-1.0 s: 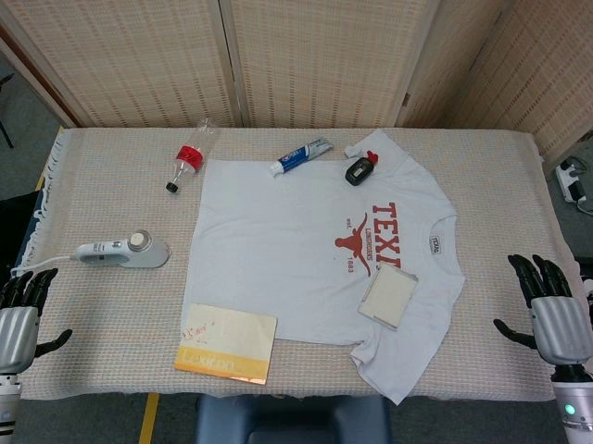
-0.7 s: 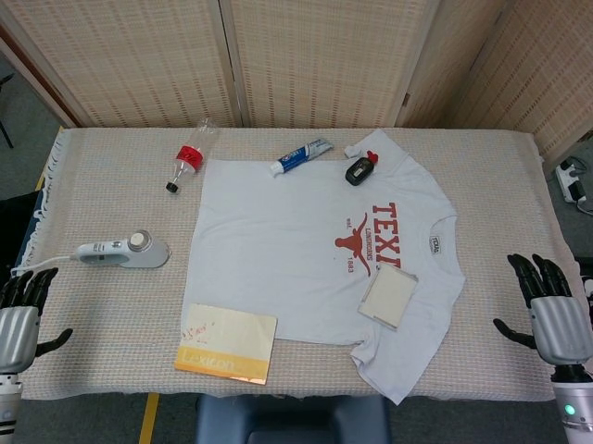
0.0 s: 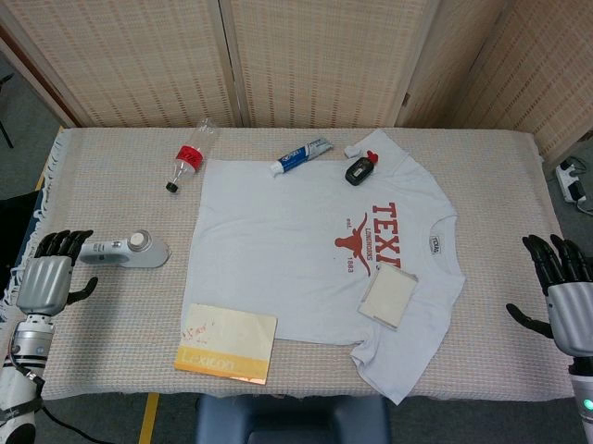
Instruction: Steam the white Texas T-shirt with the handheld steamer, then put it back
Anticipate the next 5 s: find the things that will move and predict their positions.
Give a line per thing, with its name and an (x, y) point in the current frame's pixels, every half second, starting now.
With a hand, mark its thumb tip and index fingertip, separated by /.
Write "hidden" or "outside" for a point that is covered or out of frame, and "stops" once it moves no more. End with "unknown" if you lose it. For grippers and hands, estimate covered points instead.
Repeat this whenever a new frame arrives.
white handheld steamer: (126, 252) (126, 252) (126, 252) (126, 252) (127, 250) (139, 243) (182, 247) (222, 249) (256, 253) (243, 244) (224, 235)
left robot hand: (96, 278)/(92, 232) (104, 273)/(101, 229) (113, 262)/(109, 220) (111, 257)/(109, 229) (120, 255)/(117, 237) (132, 248)/(129, 229) (172, 252)/(173, 231) (213, 253)/(216, 232) (246, 255)/(251, 238) (237, 245)/(240, 228) (218, 237)/(218, 220)
right robot hand: (508, 305)/(524, 238) (508, 302)/(523, 233) (505, 302)/(519, 234) (504, 304)/(518, 237) (481, 314)/(485, 249) (432, 313)/(417, 267) (388, 297)/(361, 272) (363, 294)/(338, 273) (355, 295)/(331, 277) stops

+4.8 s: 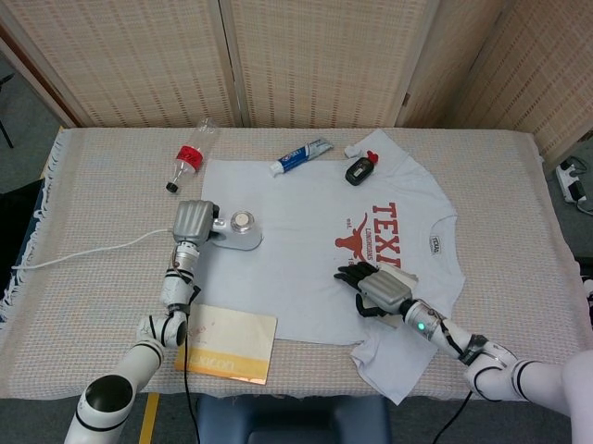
white handheld steamer: (222, 232) (226, 240) (230, 249) (222, 260) (181, 248) (197, 236) (220, 248) (209, 262) (182, 264) (140, 249) (117, 249)
left robot hand: (217, 234)/(216, 217) (219, 242)/(222, 225) (221, 252)/(227, 234) (214, 262)/(219, 245) (173, 250)/(177, 233) (189, 240)/(191, 222) (213, 250)/(216, 233) (200, 265)/(205, 248) (173, 268)/(177, 249) (132, 255)/(131, 236) (111, 257)/(101, 222)
right robot hand: (359, 295)/(335, 276) (359, 297)/(335, 278) (359, 298)/(335, 280) (360, 299)/(336, 280) (360, 299)/(336, 280) (362, 297)/(338, 279) (364, 297)/(340, 278) (365, 298)/(342, 279) (368, 294)/(344, 272) (378, 294)/(364, 254) (402, 303)/(401, 239)

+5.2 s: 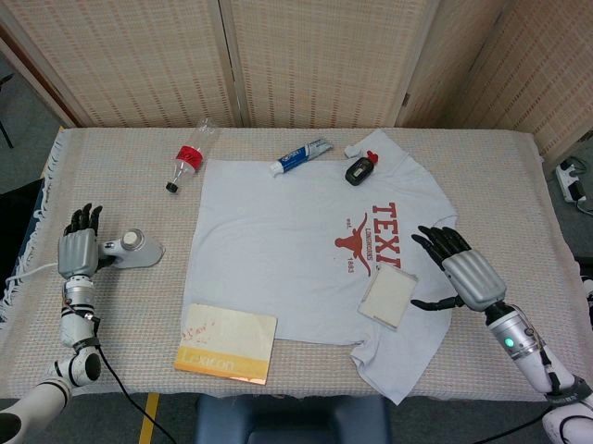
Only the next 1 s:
left robot hand: (115, 258)/(101, 206) (107, 269)/(81, 215) (75, 291)/(55, 244)
right robot hand: (411, 302)/(412, 236) (433, 298)/(435, 230) (471, 309)/(473, 245)

